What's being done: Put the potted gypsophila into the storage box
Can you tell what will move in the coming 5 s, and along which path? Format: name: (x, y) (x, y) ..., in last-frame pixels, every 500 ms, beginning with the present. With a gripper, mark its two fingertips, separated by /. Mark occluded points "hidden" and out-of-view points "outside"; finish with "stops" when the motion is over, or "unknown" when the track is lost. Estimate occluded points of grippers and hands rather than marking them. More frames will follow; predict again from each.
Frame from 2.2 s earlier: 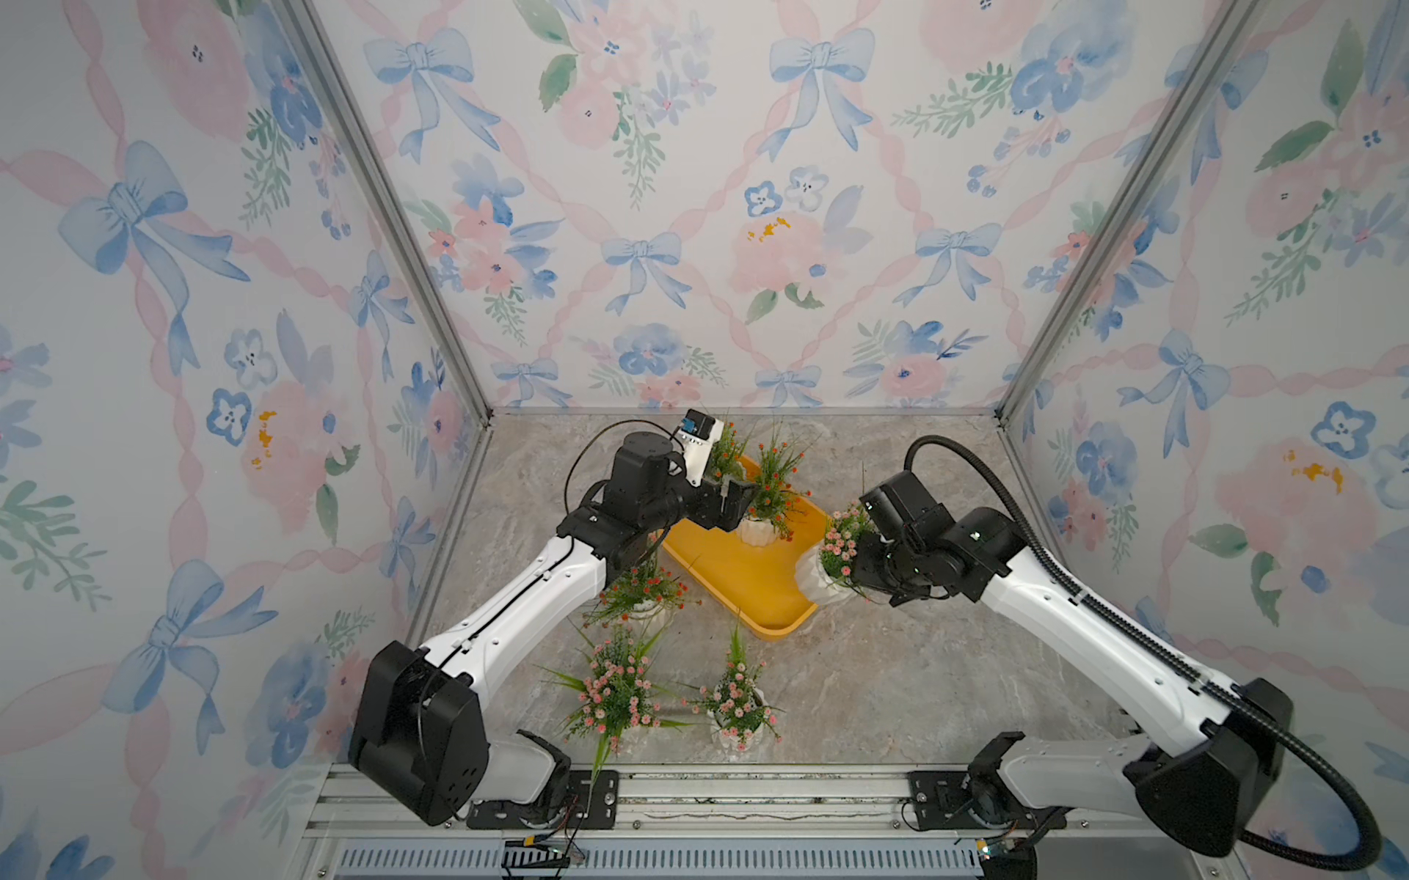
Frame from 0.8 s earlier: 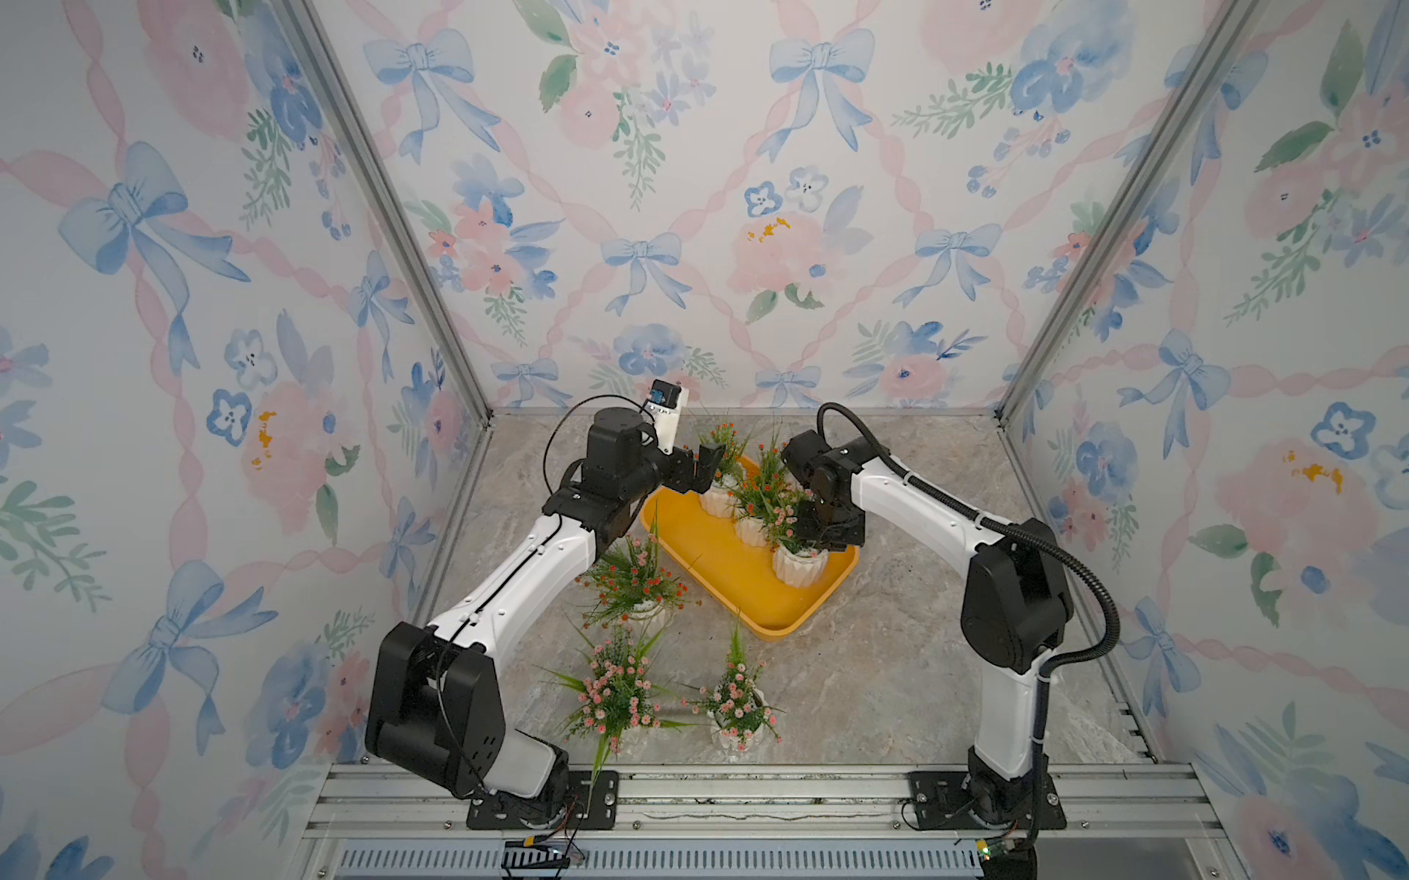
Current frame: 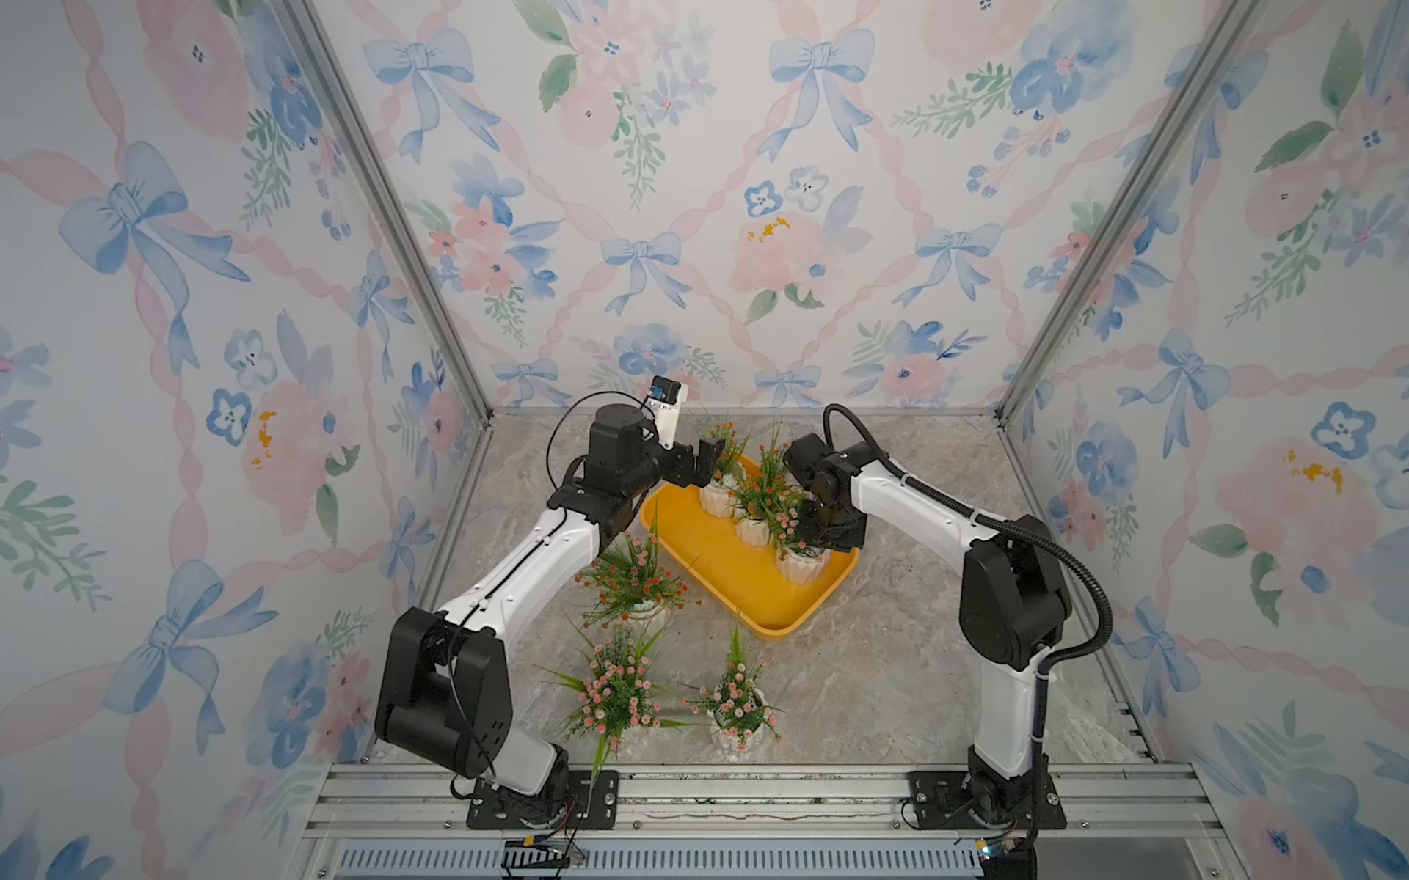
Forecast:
white pot with small pink flowers: (737, 711) (737, 711) (737, 711) (737, 711) (737, 711) (737, 711) (735, 713) (735, 715) (731, 713) (735, 708) (737, 638)
robot's left gripper: (673, 423)/(722, 442) (676, 424)/(725, 445) (681, 439)/(728, 463) (701, 496)/(738, 522) (703, 539)/(737, 570) (693, 552)/(727, 583) (689, 553)/(725, 583) (687, 552)/(724, 582) (684, 555)/(723, 583) (682, 554)/(722, 581) (670, 512)/(716, 535)
robot's right gripper: (821, 544)/(836, 546) (824, 517)/(860, 528) (855, 535)/(898, 551) (820, 600)/(865, 607) (787, 657)/(827, 657) (759, 691)/(798, 687) (746, 701)/(785, 694) (749, 704)/(777, 700) (754, 702)/(765, 700) (763, 697)/(770, 696) (754, 647)/(761, 646)

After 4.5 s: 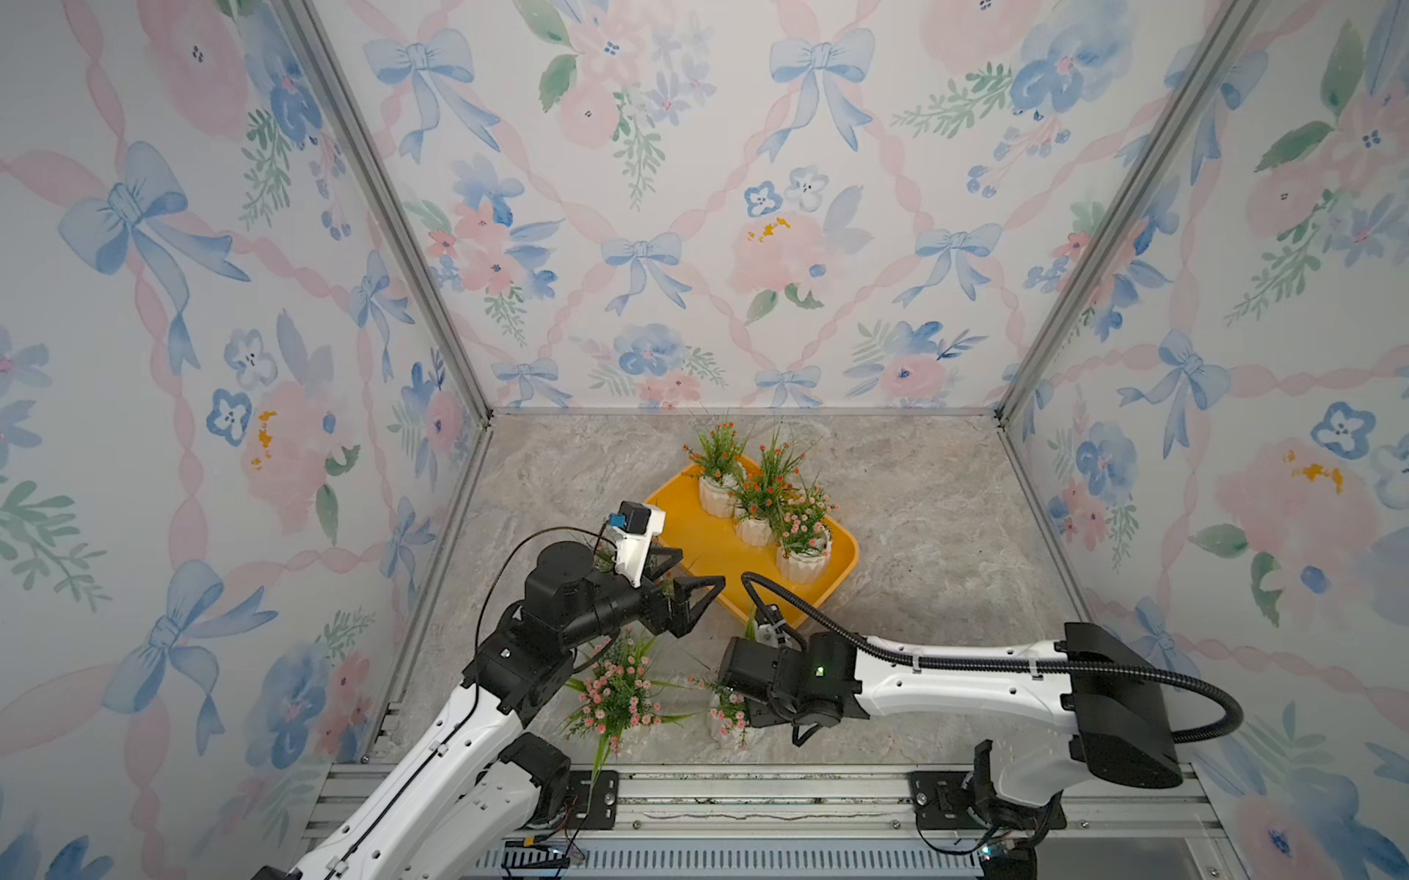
white pot with small pink flowers: (735, 708) (737, 638) (736, 571) (725, 536) (705, 524) (693, 517) stops
robot's left gripper: (682, 554)/(722, 581) (670, 512)/(716, 535) (667, 451)/(716, 466) (663, 421)/(712, 434) (640, 409)/(689, 420) (613, 413)/(663, 420) (578, 407)/(628, 406) (596, 407)/(642, 412) (598, 417)/(644, 422) stops
robot's right gripper: (763, 697)/(770, 696) (754, 647)/(761, 646) (765, 561)/(771, 561) (751, 527)/(758, 527) (734, 518)/(740, 518) (712, 507)/(718, 507) (713, 513)/(719, 513) (710, 514)/(715, 514) (704, 506)/(714, 507) (698, 504)/(718, 507) (703, 489)/(729, 494)

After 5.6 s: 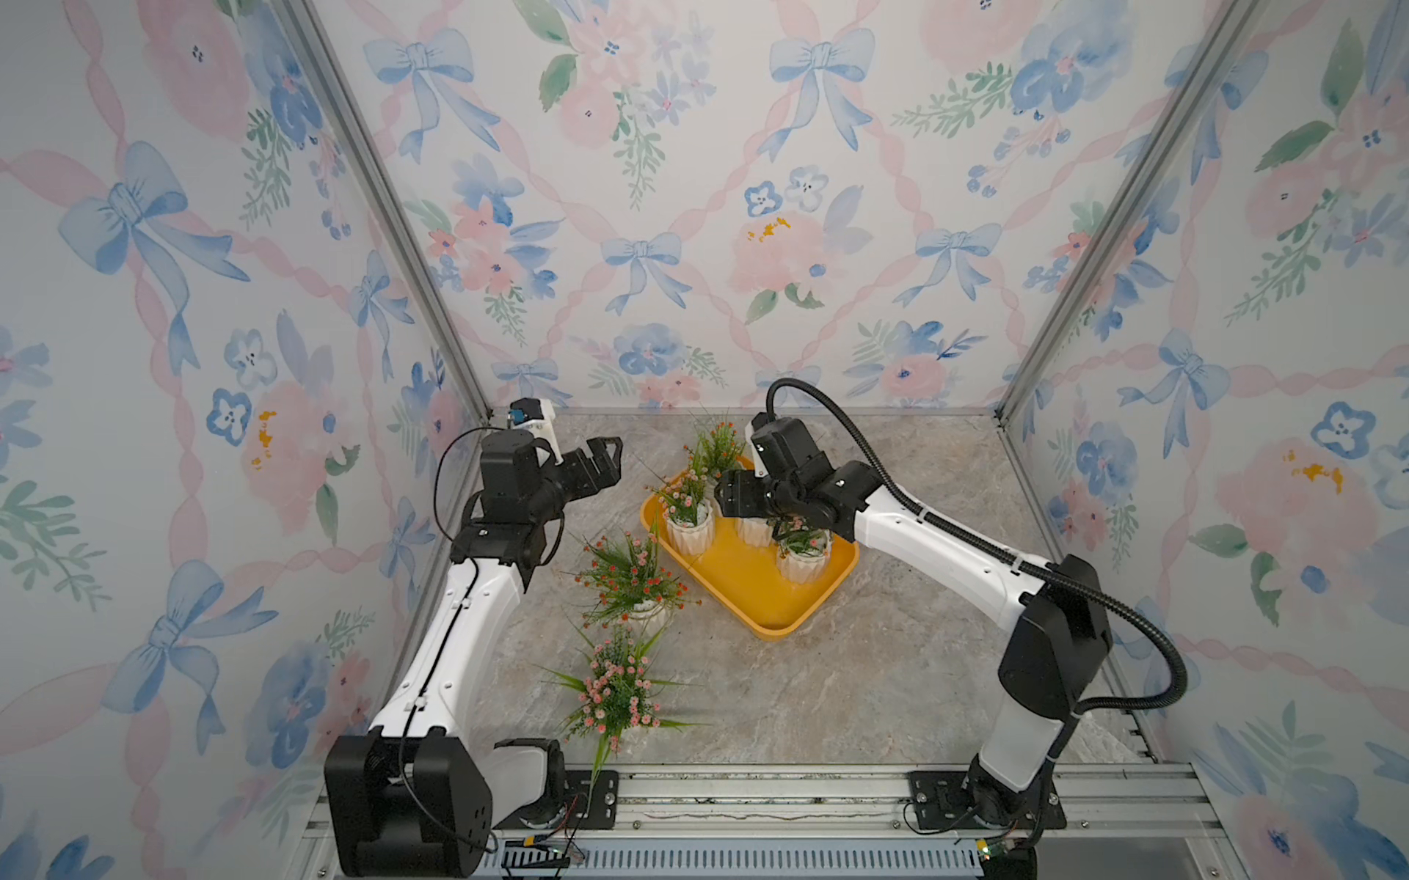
white pot with red flowers: (636, 587) (636, 587) (636, 587) (636, 587) (636, 587) (640, 584) (644, 581) (649, 577) (654, 573) stops
robot's left gripper: (570, 457)/(619, 442) (538, 552)/(586, 518) (522, 632)/(571, 590) (519, 642)/(570, 601) (564, 635)/(614, 602) (584, 626)/(628, 597) (586, 613)/(624, 584) (602, 600)/(634, 579) (610, 589)/(633, 575) (623, 585)/(638, 577) (625, 579)/(631, 577)
robot's right gripper: (716, 491)/(756, 491) (714, 508)/(759, 497) (698, 539)/(731, 513) (661, 575)/(683, 534) (653, 603)/(672, 554) (660, 604)/(681, 555) (676, 581)/(701, 539) (678, 571)/(704, 531) stops

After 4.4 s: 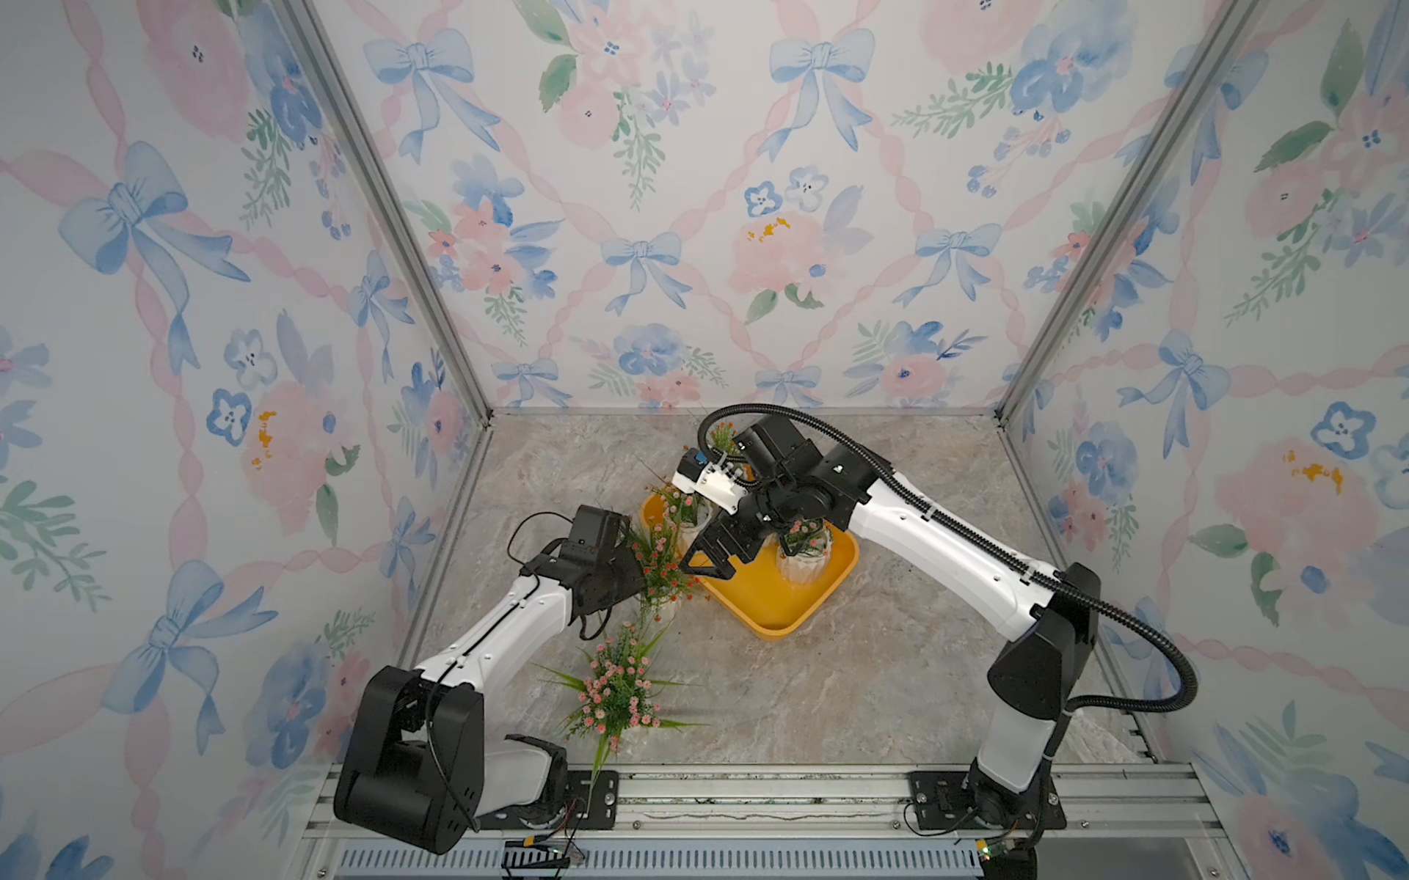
white pot with red flowers: (658, 570) (657, 564) (656, 559) (672, 542) (699, 525) (723, 531) stops
robot's left gripper: (621, 586)/(638, 576) (625, 579)/(631, 576) (623, 579)/(627, 577) (633, 556)/(638, 554) (669, 529)/(673, 527) (696, 528)/(700, 527) (699, 531)/(703, 530) (698, 537)/(702, 536) (690, 536)/(705, 533) (675, 529)/(703, 522) (614, 549)/(658, 528)
robot's right gripper: (683, 567)/(710, 529) (685, 569)/(713, 532) (686, 570)/(714, 533) (704, 547)/(735, 510) (737, 525)/(772, 491) (755, 527)/(793, 495) (761, 519)/(801, 488) (754, 515)/(794, 485) (755, 515)/(795, 486) (763, 528)/(803, 498) (778, 546)/(818, 513)

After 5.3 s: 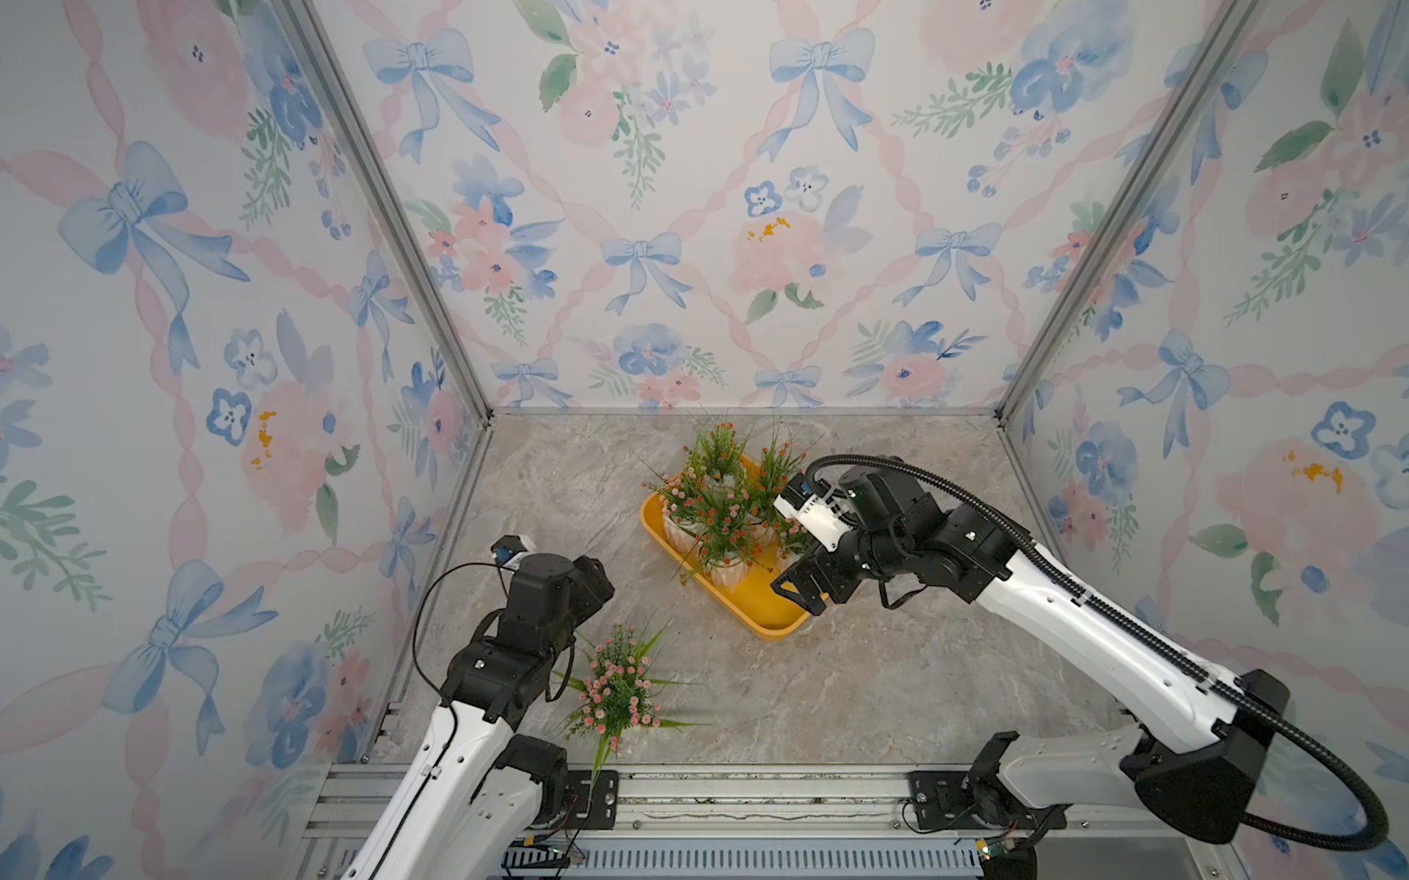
robot's left gripper: (559, 596)/(600, 564) (532, 645)/(579, 618) (539, 659)/(584, 637) (540, 687)/(588, 659) (548, 700)/(606, 663) (573, 695)/(622, 664) (593, 696)/(638, 665) (601, 701)/(641, 665) (596, 694)/(643, 650) (546, 675)/(595, 626) (544, 721)/(605, 684)
robot's right gripper: (774, 588)/(810, 546) (736, 601)/(777, 554) (708, 620)/(752, 569) (715, 624)/(757, 572) (737, 620)/(780, 569) (748, 608)/(793, 562) (754, 612)/(799, 567) stops

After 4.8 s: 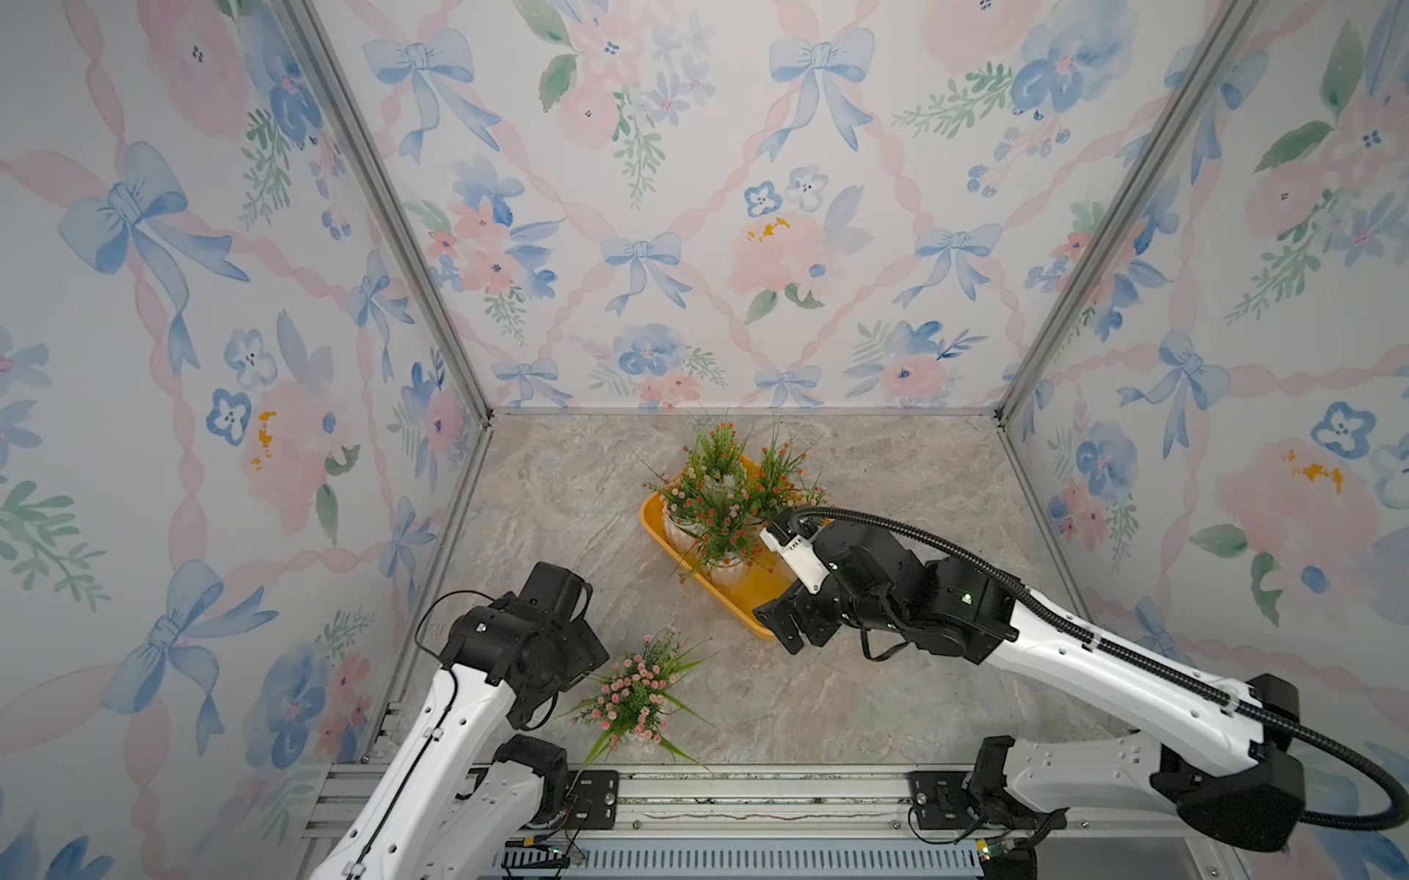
long-leaved pink potted flowers: (636, 697) (644, 704) (645, 704) (645, 704) (643, 704) (644, 699) (660, 674) (676, 649) (688, 629) stops
robot's left gripper: (535, 704)/(592, 659) (551, 732)/(612, 697) (552, 731)/(611, 692) (559, 720)/(612, 672) (561, 729)/(614, 680) (566, 727)/(619, 679) (579, 726)/(631, 679) (609, 705)/(662, 665) (606, 662)/(661, 630) (607, 669)/(656, 645) (625, 672)/(669, 650)
robot's right gripper: (756, 612)/(801, 568) (779, 612)/(827, 570) (772, 619)/(817, 577) (724, 730)/(763, 683) (673, 771)/(718, 727) (645, 758)/(694, 724) (647, 735)/(698, 709) (680, 689)/(732, 670) (711, 672)/(763, 645) (780, 571)/(834, 558) (770, 568)/(821, 553)

